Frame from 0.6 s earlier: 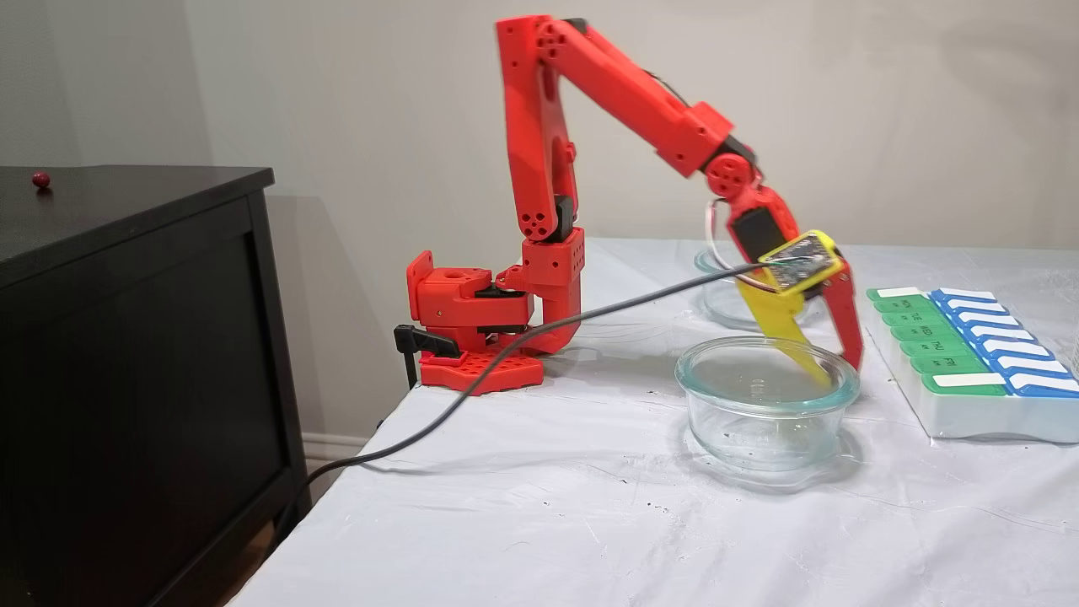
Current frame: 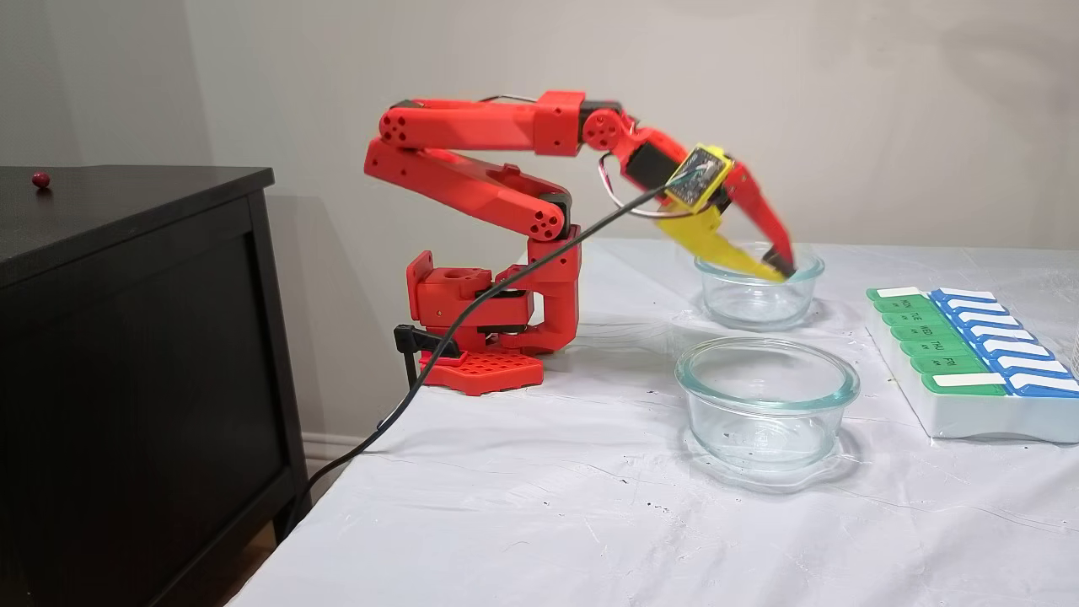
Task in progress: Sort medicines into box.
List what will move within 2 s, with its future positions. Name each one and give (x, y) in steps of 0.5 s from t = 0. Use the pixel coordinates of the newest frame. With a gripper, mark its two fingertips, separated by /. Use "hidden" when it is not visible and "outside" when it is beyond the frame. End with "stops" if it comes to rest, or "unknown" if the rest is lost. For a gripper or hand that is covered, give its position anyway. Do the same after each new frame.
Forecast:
red and yellow gripper: (786, 280)/(794, 270) (717, 329)/(726, 320) (671, 363)/(681, 354) stops

